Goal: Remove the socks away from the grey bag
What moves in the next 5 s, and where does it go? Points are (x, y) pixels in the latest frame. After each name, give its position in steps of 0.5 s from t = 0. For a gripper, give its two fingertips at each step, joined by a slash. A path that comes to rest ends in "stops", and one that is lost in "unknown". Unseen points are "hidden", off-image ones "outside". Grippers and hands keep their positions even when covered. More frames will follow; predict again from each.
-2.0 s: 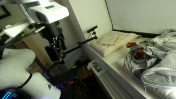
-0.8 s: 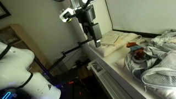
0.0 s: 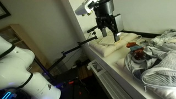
orange and blue socks: (136, 51) (136, 51) (136, 51) (136, 51) (136, 51) (136, 51) (137, 51) (139, 50) (137, 50) (135, 49) (132, 48)
gripper: (118, 41)/(106, 37) (134, 49)/(119, 44) (142, 54)/(126, 50) (134, 56)/(120, 52) (134, 57)/(120, 53) (136, 60)/(122, 56) (146, 56)/(130, 56) (153, 54)/(136, 55) (155, 54)/(137, 56) (150, 58)/(140, 58) (138, 54)/(135, 55)

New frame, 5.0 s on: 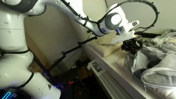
orange and blue socks: (132, 48) (124, 46) (127, 44) (132, 41) (141, 40) (138, 46) (135, 50) stops
grey mesh bag: (155, 64) (152, 62) (152, 62) (153, 61) (154, 61) stops
gripper: (138, 54)/(135, 55) (129, 50)/(127, 50) (132, 49)/(130, 49) (137, 44)/(135, 45) (150, 40)/(144, 41) (153, 40)/(140, 43) (143, 47)/(129, 47) (136, 49)/(124, 48) (139, 50)/(126, 49) (146, 54)/(131, 51) (139, 55)/(126, 53)

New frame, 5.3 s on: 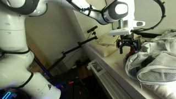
orange and blue socks: (135, 50) (135, 50) (135, 51) (135, 52) (131, 51) (125, 52) (126, 50) (125, 46) stops
grey mesh bag: (154, 62) (154, 62) (154, 62) (154, 62) (153, 62) (153, 62) (153, 62) (153, 62) (153, 62) (156, 66) (160, 71)
gripper: (135, 56)/(122, 54) (138, 58)/(125, 55) (141, 59)/(127, 56) (139, 61)/(132, 60) (131, 59)/(128, 58) (123, 57)/(121, 56) (127, 54)/(124, 55) (124, 50)/(122, 51) (125, 49)/(122, 51) (131, 56)/(121, 56) (150, 75)/(133, 67)

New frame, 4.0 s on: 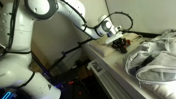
grey mesh bag: (153, 62) (156, 66) (160, 71) (163, 75) (159, 72) (154, 69) (150, 65) stops
gripper: (125, 49)/(122, 51) (131, 56)/(121, 56) (150, 75)/(133, 67) (150, 78)/(133, 69) (144, 75)/(129, 67) (130, 65)/(118, 61) (120, 58)/(109, 57) (113, 51)/(103, 53) (108, 41)/(99, 45) (107, 24)/(99, 32) (117, 13)/(107, 23)

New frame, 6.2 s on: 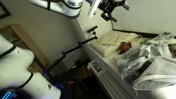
gripper: (128, 9)/(117, 20) (145, 2)/(130, 15) (160, 10)/(141, 20) (148, 25)/(130, 29) (158, 27)/(138, 30) (161, 25)/(140, 29) (164, 37)/(143, 38) (164, 47)/(144, 46) (156, 46)/(139, 47) (155, 46)/(139, 48) (154, 46)/(138, 47)

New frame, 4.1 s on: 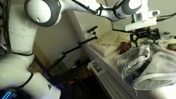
gripper: (155, 46)/(138, 47) (155, 46)/(139, 48) (151, 44)/(136, 46) (146, 38)/(132, 41) (151, 34)/(136, 39) (156, 29)/(140, 36) (155, 31)/(140, 37) (154, 36)/(139, 41) (154, 36)/(139, 41) stops

